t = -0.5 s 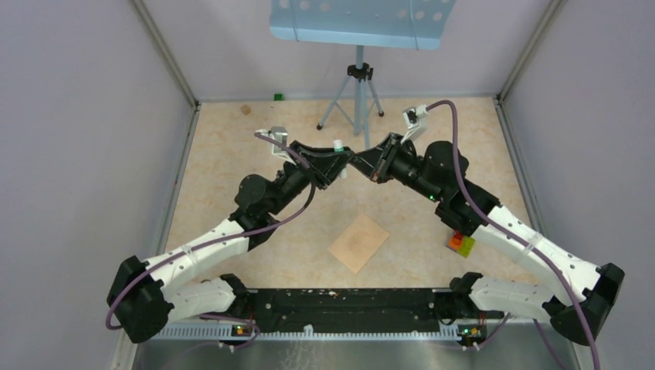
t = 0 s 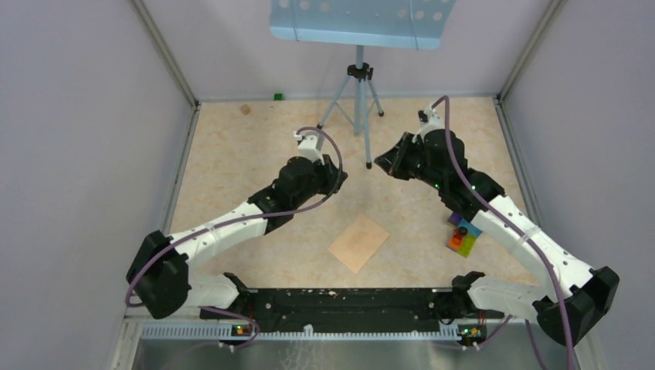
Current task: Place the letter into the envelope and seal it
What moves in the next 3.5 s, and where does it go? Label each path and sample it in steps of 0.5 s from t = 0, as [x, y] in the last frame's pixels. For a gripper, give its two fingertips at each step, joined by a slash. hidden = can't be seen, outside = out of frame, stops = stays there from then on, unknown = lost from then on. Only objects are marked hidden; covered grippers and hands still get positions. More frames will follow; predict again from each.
robot's left gripper: [341, 174]/[345, 174] [327, 211]/[331, 212] [323, 211]/[334, 212] [323, 211]/[336, 212] [322, 208]/[344, 212] [324, 182]/[350, 185] [308, 157]/[337, 159] [301, 156]/[331, 158]
robot's right gripper: [376, 159]/[376, 159] [383, 200]/[385, 200] [382, 203]/[384, 203] [375, 203]/[390, 204] [372, 203]/[394, 204] [375, 195]/[398, 196] [377, 177]/[401, 178] [378, 174]/[402, 175]

